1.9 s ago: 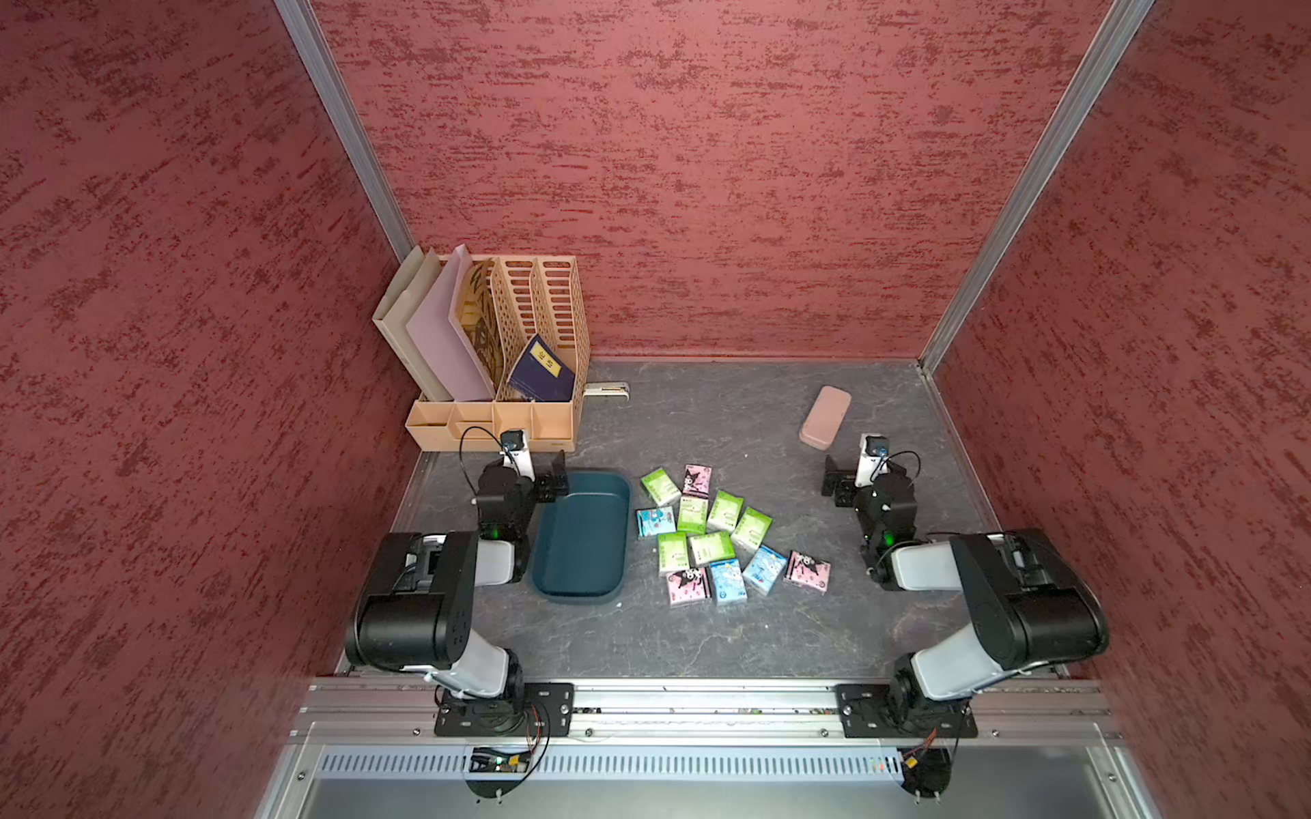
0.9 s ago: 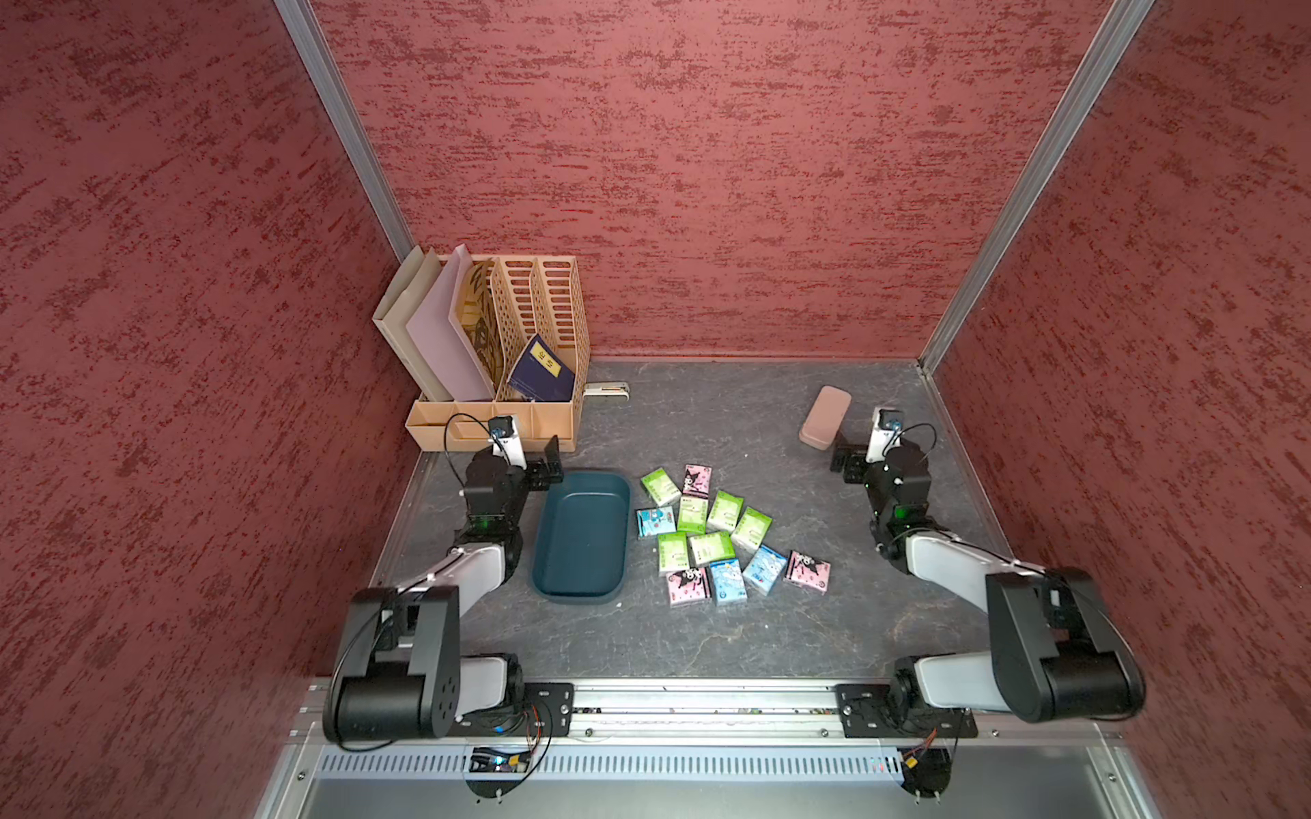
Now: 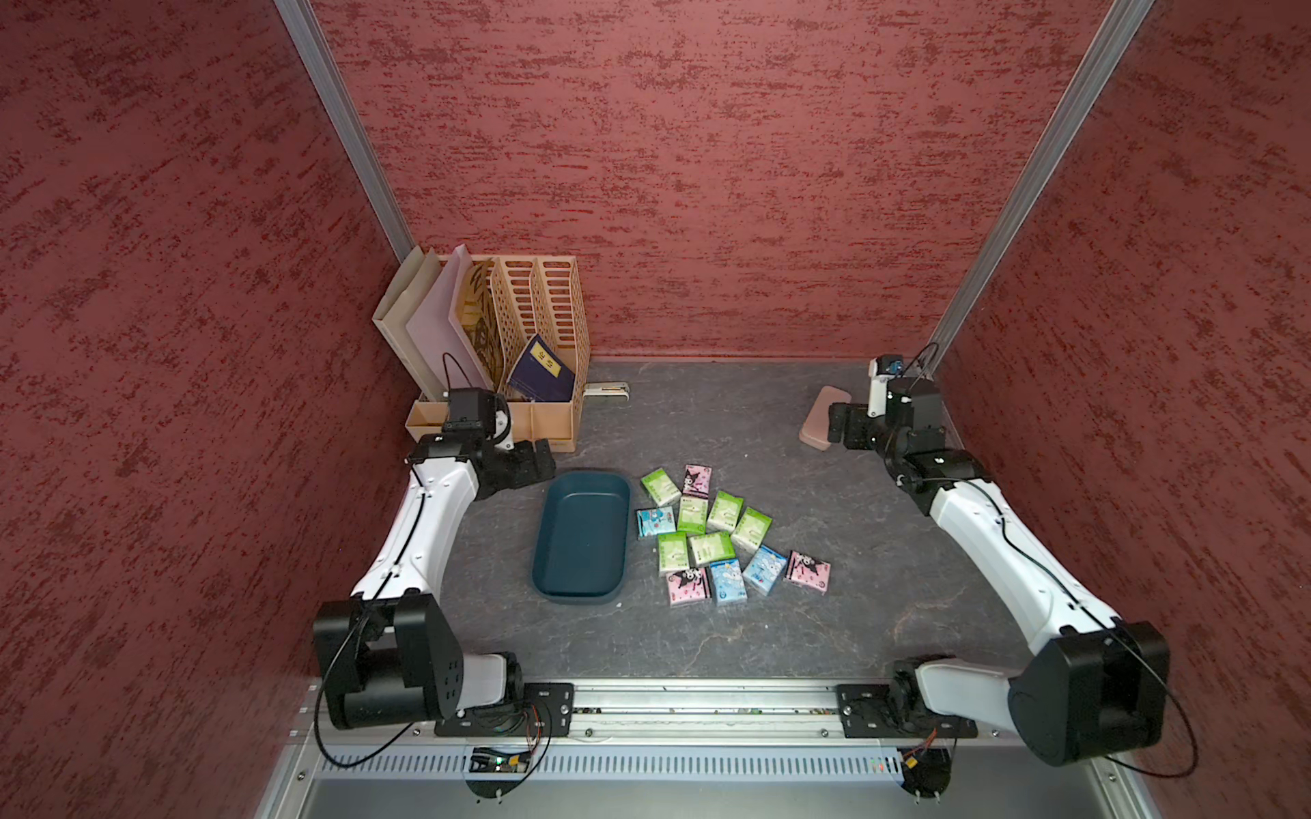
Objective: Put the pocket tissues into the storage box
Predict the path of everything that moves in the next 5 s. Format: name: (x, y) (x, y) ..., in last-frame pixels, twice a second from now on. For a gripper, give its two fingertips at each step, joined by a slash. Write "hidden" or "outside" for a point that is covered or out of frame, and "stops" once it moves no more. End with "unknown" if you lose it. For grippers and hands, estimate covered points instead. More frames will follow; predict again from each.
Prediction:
teal storage box: (582, 534) (582, 534) (592, 528) (590, 508) (622, 480) (647, 463) (644, 480) (648, 473) (664, 433) (667, 399) (673, 409)
robot's left gripper: (504, 480)/(553, 466) (530, 506)/(561, 497) (549, 508)/(553, 507) (543, 487)/(546, 486) (575, 414)/(578, 414) (614, 423)/(616, 424) (615, 434)/(617, 435) (615, 433)/(617, 434) (556, 410)/(603, 419) (536, 384)/(583, 381) (561, 394)/(604, 392)
robot's right gripper: (828, 410)/(882, 411) (809, 424)/(856, 425) (805, 429)/(850, 430) (800, 431)/(844, 431) (756, 403)/(792, 392) (691, 406)/(712, 378) (671, 430)/(689, 399) (674, 416)/(675, 414) (695, 414)/(696, 412) (734, 393)/(736, 394) (727, 404)/(729, 405)

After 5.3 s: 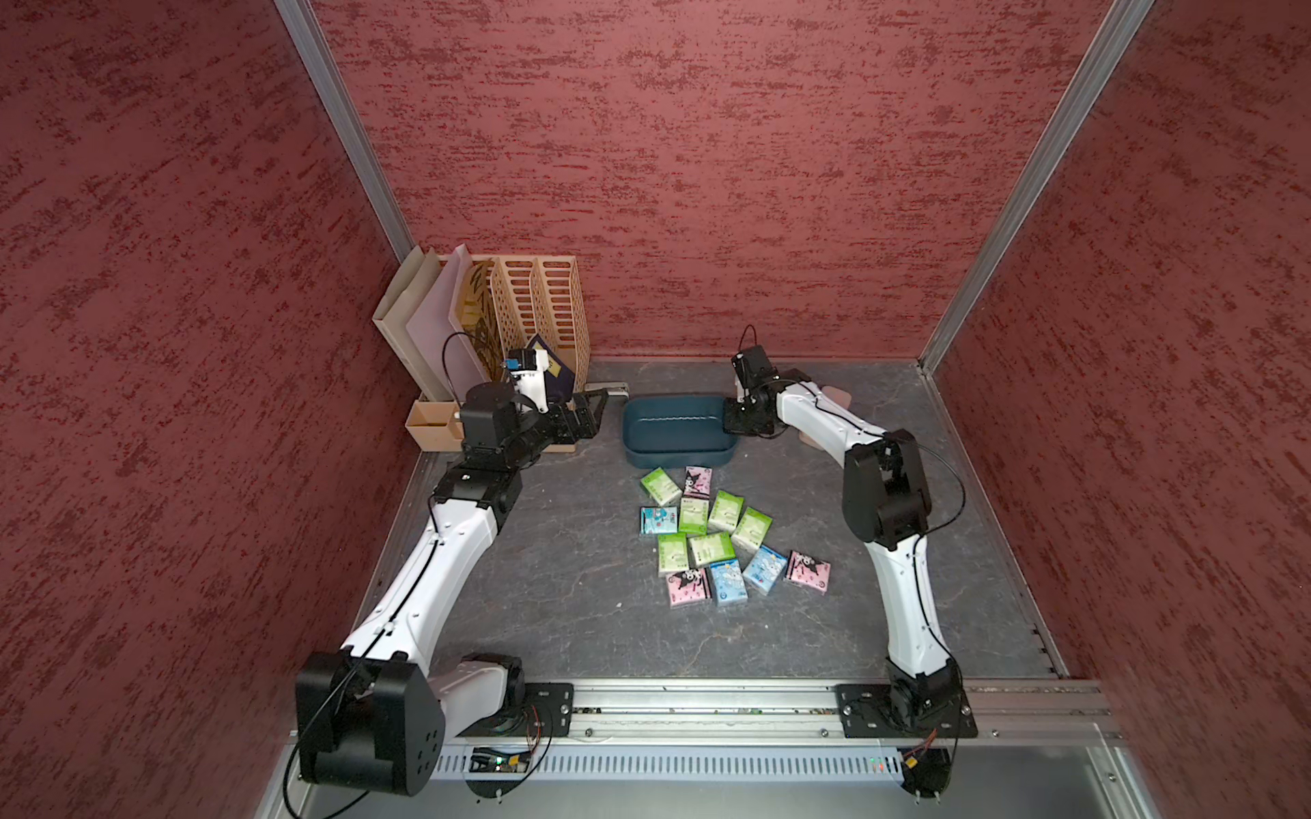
robot's left gripper: (563, 395)/(606, 393) (563, 395)/(606, 394) (563, 395)/(606, 394) (563, 396)/(606, 394) (563, 396)/(606, 395) (563, 400)/(606, 398) (561, 444)/(606, 441) (596, 507)/(634, 506) (612, 530)/(641, 531) (624, 532)/(638, 532) (632, 528)/(632, 528)
robot's right gripper: (733, 427)/(735, 428) (743, 437)/(745, 438) (744, 445)/(747, 445) (742, 437)/(744, 437) (740, 436)/(743, 436) (727, 431)/(757, 435) (742, 406)/(778, 407) (738, 418)/(773, 417) stops

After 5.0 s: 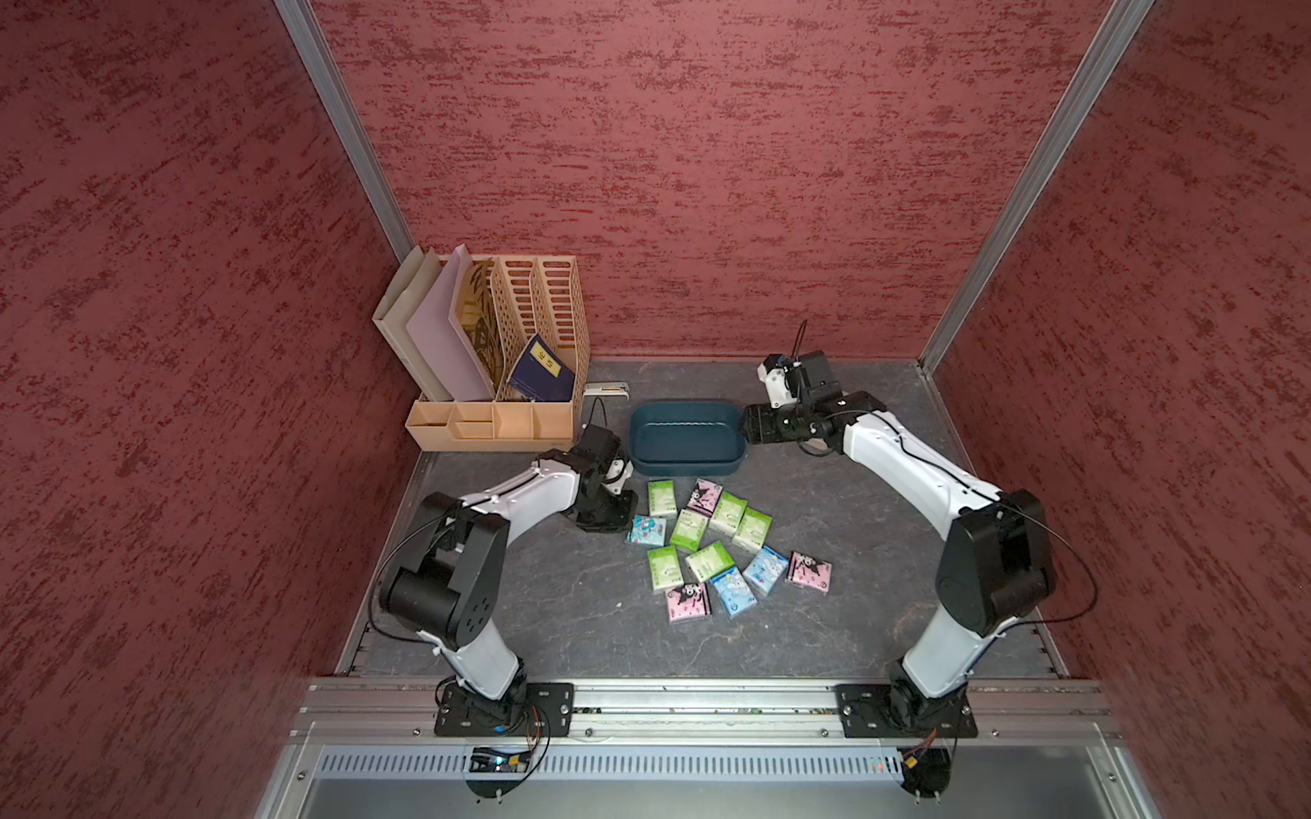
blue tissue pack: (647, 528) (646, 470) (645, 424) (645, 425) (645, 426) (674, 458) (731, 522) (756, 554) stops
robot's left gripper: (630, 527)/(630, 527) (618, 446)/(618, 446) (629, 427)/(629, 427) (632, 428)/(632, 428) (626, 431)/(630, 431) (600, 428)/(639, 432) (647, 460)/(668, 477) (673, 492)/(704, 519) (722, 513)/(746, 562) (739, 523)/(761, 566) (752, 533)/(768, 564)
robot's right gripper: (739, 427)/(769, 424) (702, 438)/(723, 433) (678, 422)/(694, 418) (658, 418)/(670, 415) (663, 420)/(663, 419) (682, 436)/(682, 436) (698, 472)/(698, 472) (763, 433)/(791, 425) (792, 411)/(822, 412) stops

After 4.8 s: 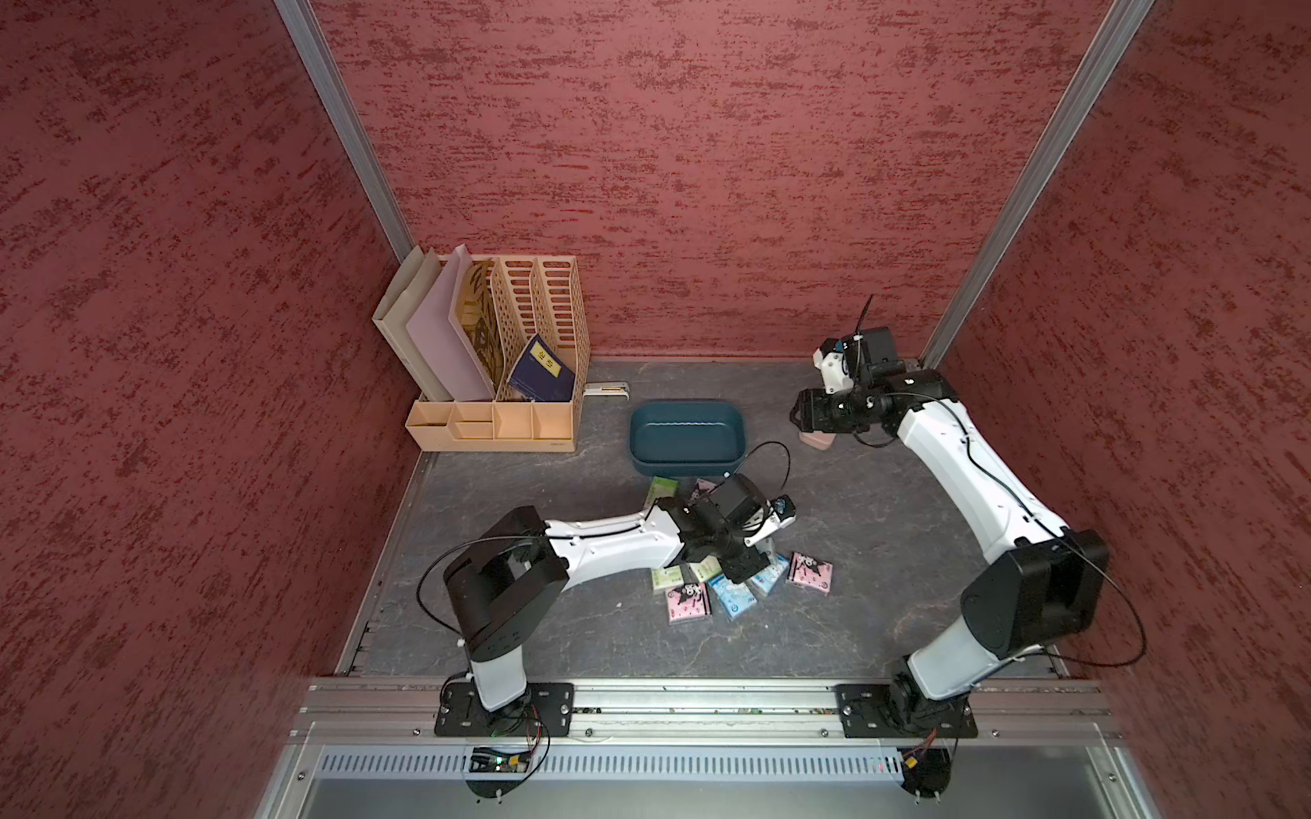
blue tissue pack: (754, 553) (754, 551) (748, 543) (721, 501) (694, 459) (668, 418) (663, 413) (658, 407) (655, 417) (652, 426) (651, 432)
robot's left gripper: (747, 531)/(764, 565) (751, 542)/(765, 570) (754, 546)/(755, 548) (662, 417)/(663, 417) (662, 418)/(662, 418) (657, 416)/(657, 416) (653, 415)/(653, 415) (612, 409)/(613, 410) (592, 403)/(630, 412) (584, 427)/(626, 431) (585, 427)/(626, 431)
robot's right gripper: (792, 417)/(820, 418) (792, 419)/(821, 420) (792, 419)/(821, 420) (758, 400)/(776, 400) (696, 406)/(712, 404) (677, 401)/(687, 401) (667, 405)/(668, 405) (662, 393)/(664, 394) (660, 414)/(664, 415) (654, 411)/(661, 413) (656, 418)/(673, 422)

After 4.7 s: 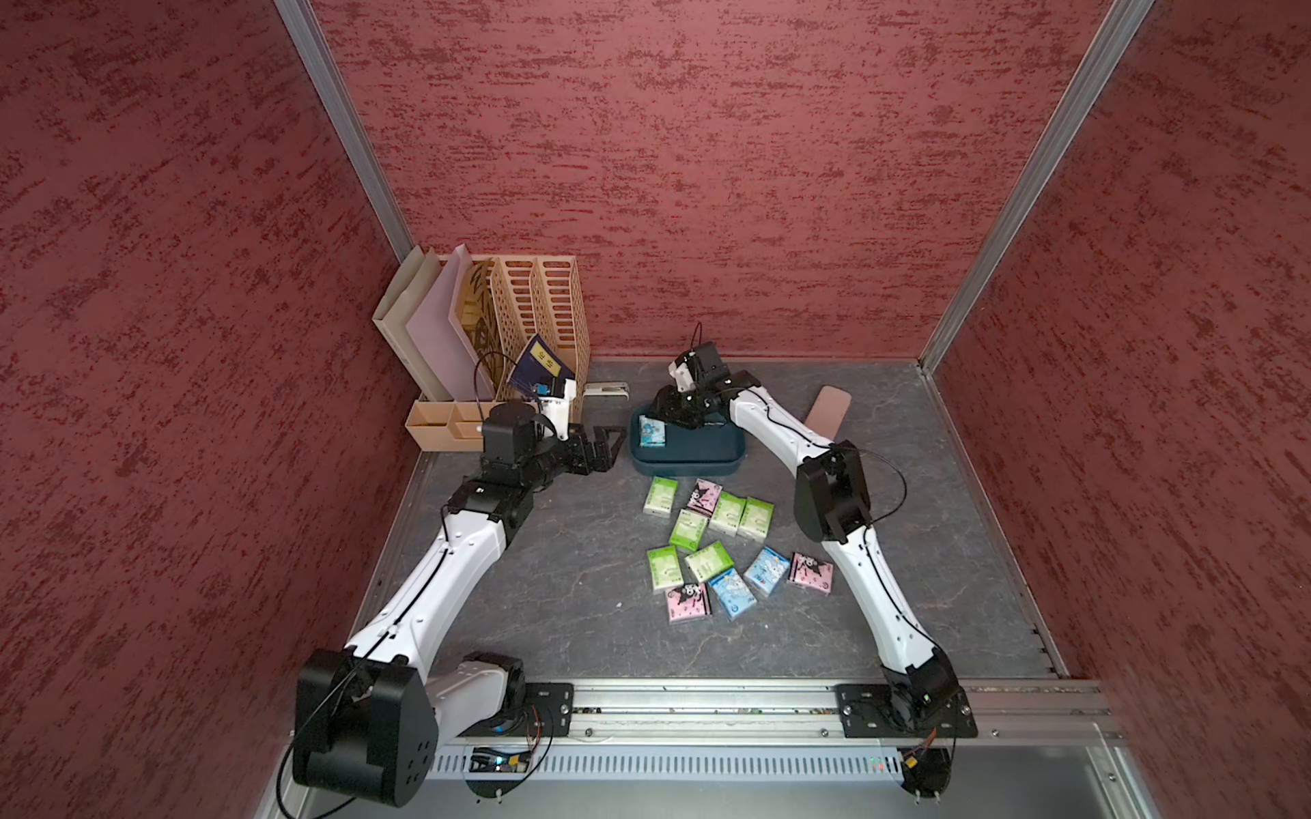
robot's left gripper: (584, 427)/(626, 431) (583, 426)/(624, 429) (578, 426)/(620, 426) (577, 426)/(620, 426) (577, 426)/(620, 427) (579, 425)/(621, 426) (587, 431)/(630, 434) (626, 485)/(662, 490) (635, 497)/(664, 501) (646, 496)/(665, 498) (656, 499)/(656, 499)
robot's right gripper: (650, 412)/(666, 417) (665, 424)/(678, 425) (663, 435)/(663, 435) (657, 452)/(657, 452) (658, 448)/(659, 448) (651, 446)/(661, 445) (646, 418)/(666, 417) (694, 400)/(715, 403) (701, 408)/(722, 411) stops

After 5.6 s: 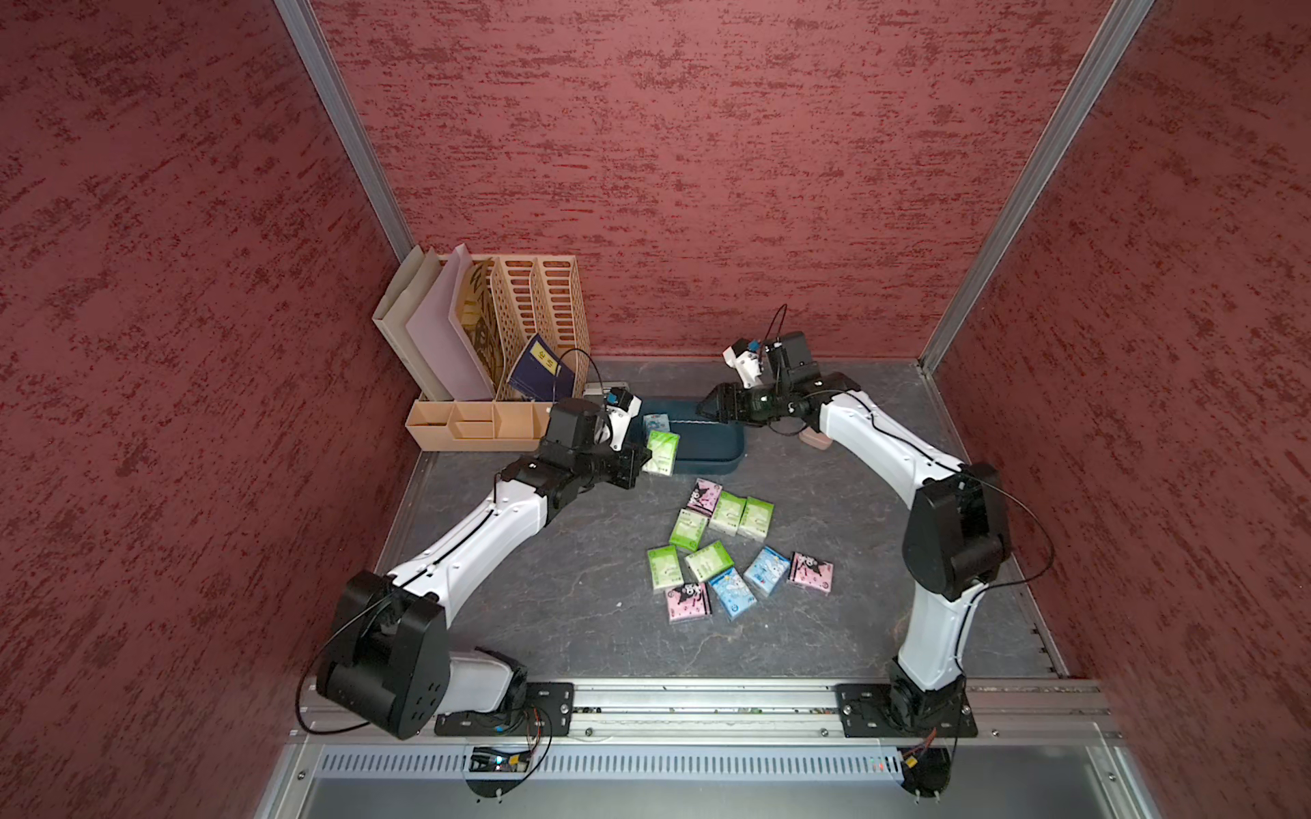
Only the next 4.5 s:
green tissue pack: (660, 452) (653, 443) (647, 434) (656, 424) (688, 415) (696, 423) (691, 434) stops
robot's left gripper: (649, 455)/(649, 455) (635, 430)/(636, 430) (631, 432)/(631, 432) (621, 430)/(640, 433) (590, 424)/(632, 426) (589, 425)/(630, 426) (590, 430)/(631, 431) (586, 430)/(628, 428) stops
robot's right gripper: (697, 410)/(718, 413) (662, 414)/(681, 414) (647, 425)/(665, 425) (647, 421)/(650, 421) (683, 393)/(686, 394) (702, 425)/(706, 425) (692, 424)/(704, 427) (704, 414)/(721, 415) (708, 432)/(710, 431) (702, 437)/(705, 436)

